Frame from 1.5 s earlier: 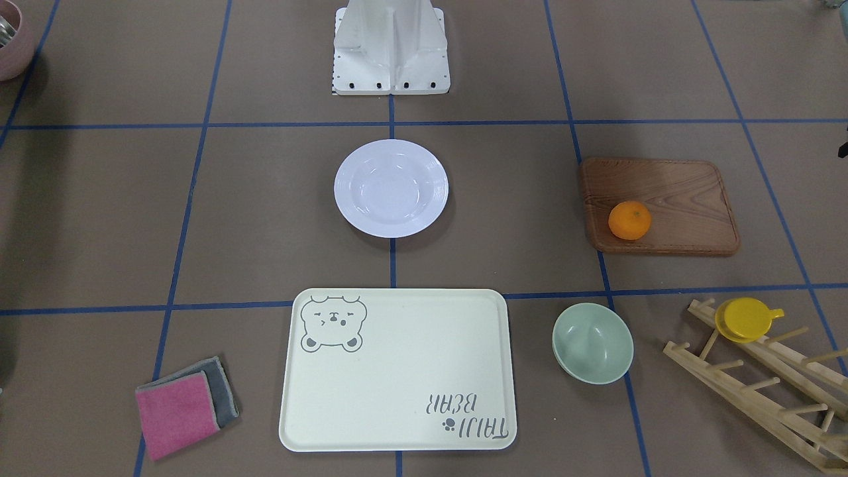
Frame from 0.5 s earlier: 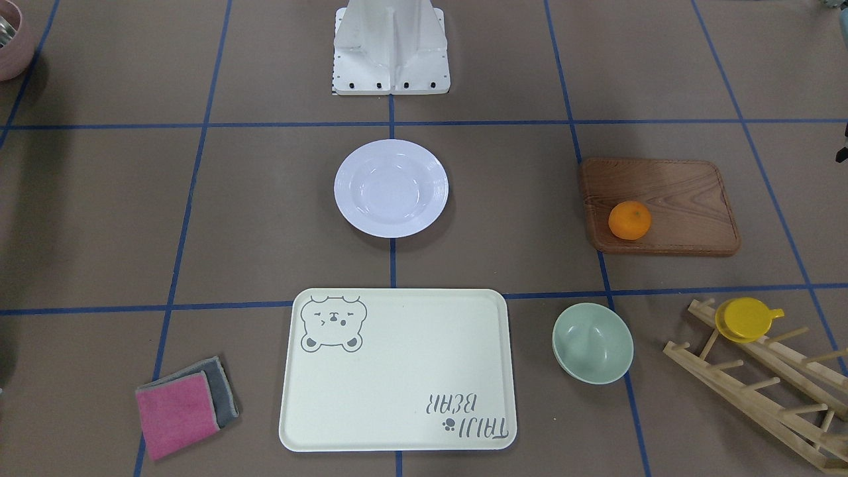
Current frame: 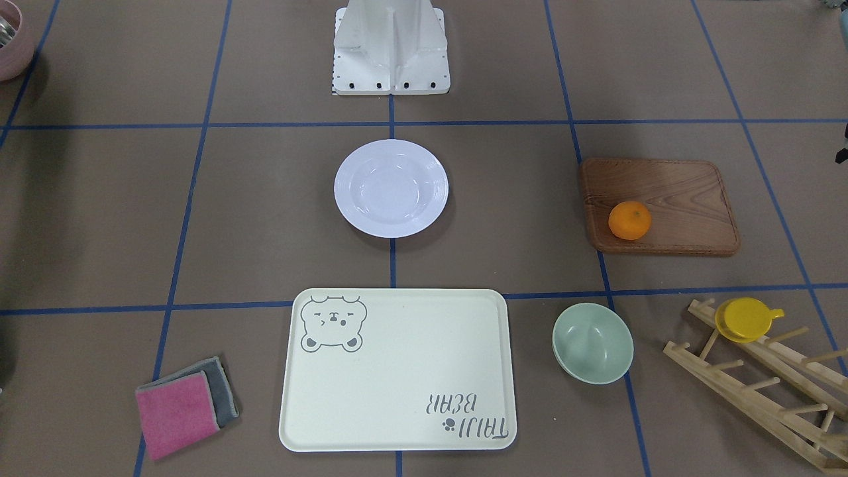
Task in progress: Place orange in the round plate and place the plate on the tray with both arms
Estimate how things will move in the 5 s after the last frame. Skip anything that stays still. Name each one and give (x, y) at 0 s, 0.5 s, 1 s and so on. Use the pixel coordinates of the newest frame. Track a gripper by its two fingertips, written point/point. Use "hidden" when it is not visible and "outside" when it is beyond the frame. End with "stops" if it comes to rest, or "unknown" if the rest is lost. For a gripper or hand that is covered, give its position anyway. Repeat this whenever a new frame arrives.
orange: (629, 220) (629, 220) (629, 220) (629, 220) (629, 220) (629, 220) (629, 220) (629, 220) (629, 220) (622, 215) (569, 208)
robot's left gripper: outside/(842, 160) outside/(841, 160) (820, 203)/(766, 181) (707, 208)/(656, 192) (658, 210)/(611, 195) (653, 221)/(607, 208) (653, 227)/(607, 214) (654, 226)/(608, 215) (653, 228)/(608, 217) (644, 228)/(608, 218) (610, 221)/(574, 210)
robot's right gripper: outside outside outside outside outside outside (0, 187)/outside (4, 193)/outside stops

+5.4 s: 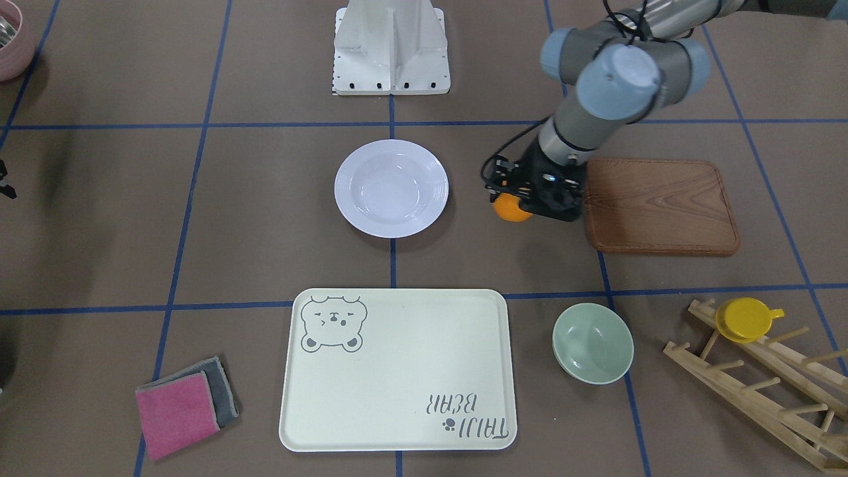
orange: (513, 201) (461, 181) (422, 170) (407, 178) (398, 183) stops
robot's left gripper: (534, 210)/(498, 200) (460, 180)/(423, 173) (434, 179)/(397, 172) (421, 191)/(385, 186) (418, 191)/(383, 186) (413, 191)/(379, 185) (412, 191)/(378, 185) (409, 190)/(374, 183) (416, 190)/(373, 182) (465, 169)/(419, 154) (522, 182)/(472, 169)
robot's right gripper: (10, 197)/outside (14, 197)/outside (16, 197)/outside (17, 197)/outside (17, 197)/outside (18, 198)/outside (25, 201)/outside (25, 202)/outside (34, 204)/outside (109, 208)/(57, 235) (262, 190)/(215, 210)

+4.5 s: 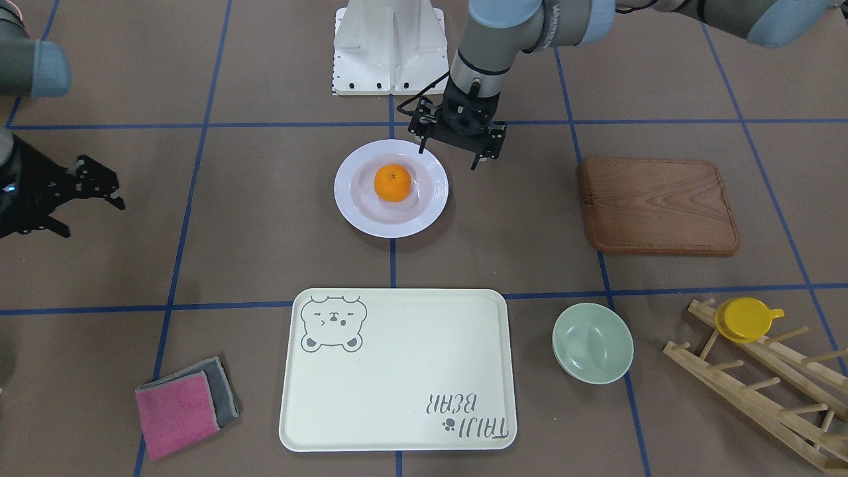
robot's left gripper: (470, 169)/(423, 154) (526, 184)/(476, 170) (604, 206)/(552, 191) (645, 217)/(591, 202) stops
robot's right gripper: (119, 207)/(68, 233) (273, 187)/(227, 207) (336, 166)/(298, 185) (344, 167)/(314, 185) (354, 166)/(329, 180) (350, 168)/(330, 179) (348, 169)/(331, 180) (345, 176)/(328, 185) (348, 179)/(330, 187) (350, 177)/(339, 184) (349, 171)/(340, 179)

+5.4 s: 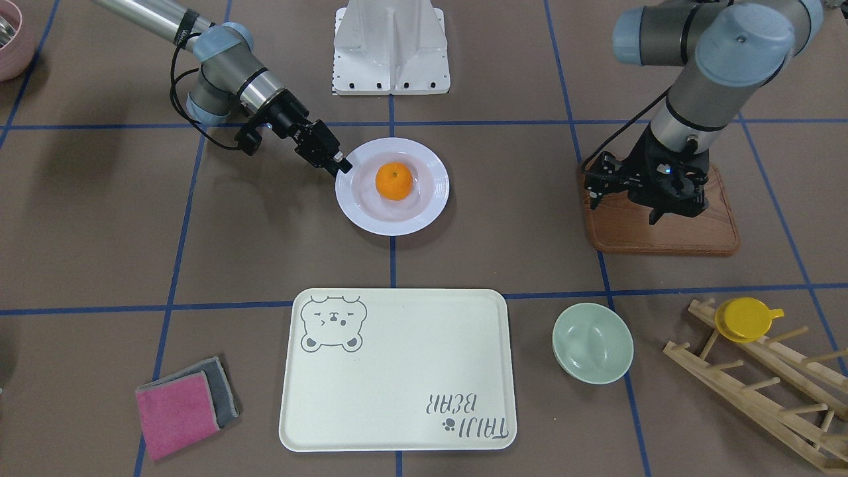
orange: (394, 182) (395, 182) (396, 184) (399, 198) (402, 212) (398, 259) (391, 328) (389, 351) stops
white round plate: (392, 187) (393, 187) (394, 188) (396, 199) (398, 210) (395, 255) (389, 323) (387, 346) stops
robot's left gripper: (650, 221)/(596, 207) (650, 220)/(596, 206) (650, 217)/(595, 202) (649, 216)/(594, 201) (649, 215)/(595, 201) (649, 214)/(595, 199) (650, 209)/(595, 194) stops
robot's right gripper: (349, 172)/(341, 178) (353, 177)/(350, 179) (356, 177)/(354, 179) (358, 171)/(358, 172) (358, 178)/(358, 178) (364, 246)/(364, 246) (355, 304)/(355, 304) (359, 308)/(359, 307) (360, 308)/(359, 308) (365, 294)/(359, 291) (359, 243)/(346, 246)

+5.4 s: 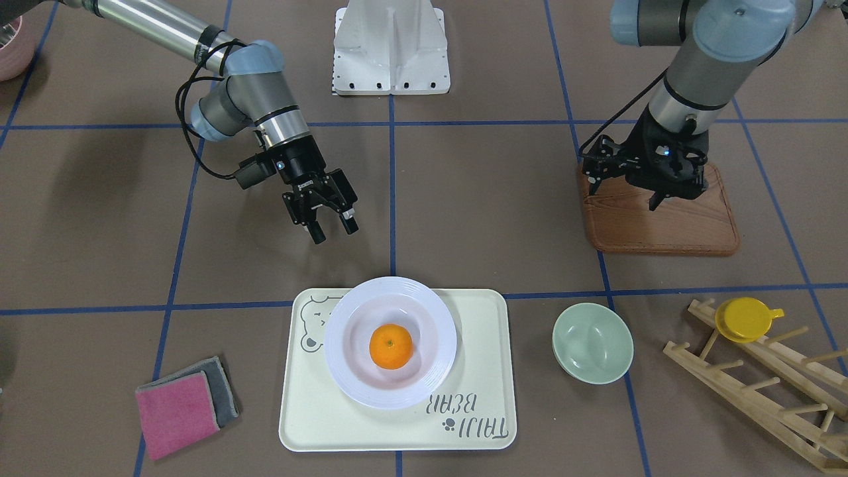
robot's left gripper: (649, 206)/(594, 192) (661, 213)/(605, 196) (694, 218)/(637, 198) (766, 215)/(707, 193) (809, 209)/(752, 184) (818, 212)/(761, 188) outside/(792, 188) outside/(795, 179) stops
robot's right gripper: (352, 235)/(322, 244) (270, 276)/(227, 291) (102, 292)/(44, 317) outside outside outside outside outside outside outside outside

